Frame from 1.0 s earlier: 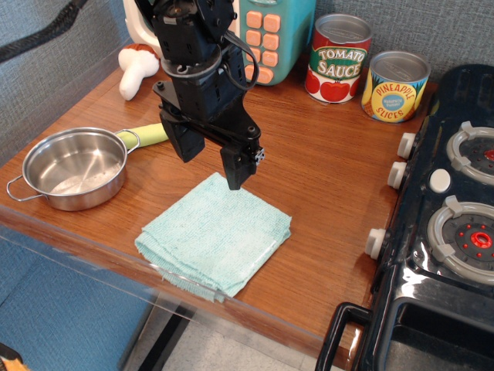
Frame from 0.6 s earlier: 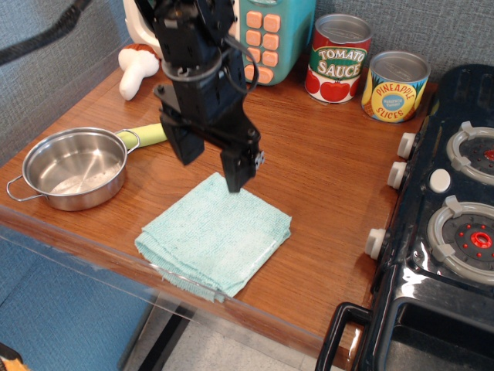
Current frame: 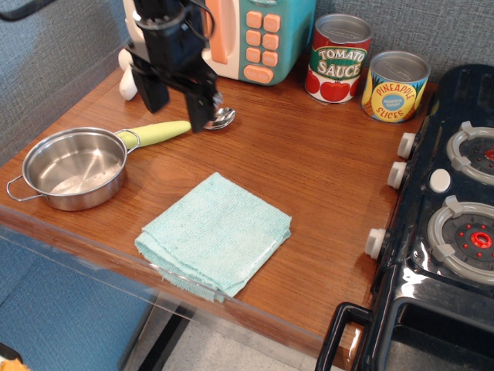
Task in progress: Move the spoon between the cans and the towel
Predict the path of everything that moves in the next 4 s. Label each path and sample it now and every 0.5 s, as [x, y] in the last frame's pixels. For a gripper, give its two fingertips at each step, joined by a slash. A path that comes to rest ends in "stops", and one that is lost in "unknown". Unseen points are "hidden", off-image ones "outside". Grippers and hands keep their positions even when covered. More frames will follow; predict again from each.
green-handled spoon: [171, 130] [171, 130] [170, 130] [168, 131] [201, 130] [280, 131] [323, 141] [316, 159] [315, 161]
small steel pot: [75, 168] [75, 168] [74, 170] [72, 176] stops
black robot gripper: [156, 109]/[199, 129] [148, 104]/[179, 125] [138, 125]/[165, 141] [148, 132]/[167, 144] [184, 132]/[206, 143] [263, 134]/[289, 147] [306, 145]/[335, 157] [298, 163]/[329, 176] [296, 161]/[344, 180]

